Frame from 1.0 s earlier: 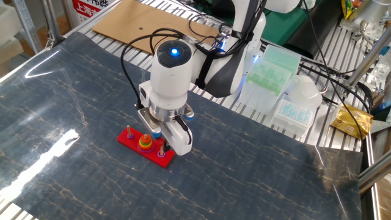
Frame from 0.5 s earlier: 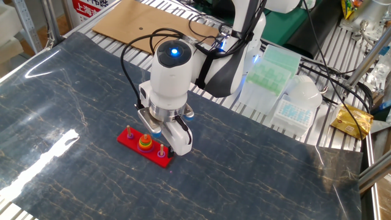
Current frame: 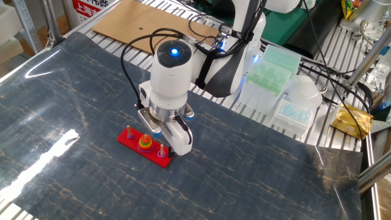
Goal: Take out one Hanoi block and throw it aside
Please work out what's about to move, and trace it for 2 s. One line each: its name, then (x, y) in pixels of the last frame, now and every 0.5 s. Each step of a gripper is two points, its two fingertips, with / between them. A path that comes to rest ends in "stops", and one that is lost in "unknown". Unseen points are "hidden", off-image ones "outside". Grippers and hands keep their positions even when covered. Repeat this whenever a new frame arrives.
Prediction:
gripper: (154, 136)/(169, 156) (154, 132)/(170, 152) (150, 125)/(166, 145) (145, 120)/(163, 140) (144, 120)/(162, 139)

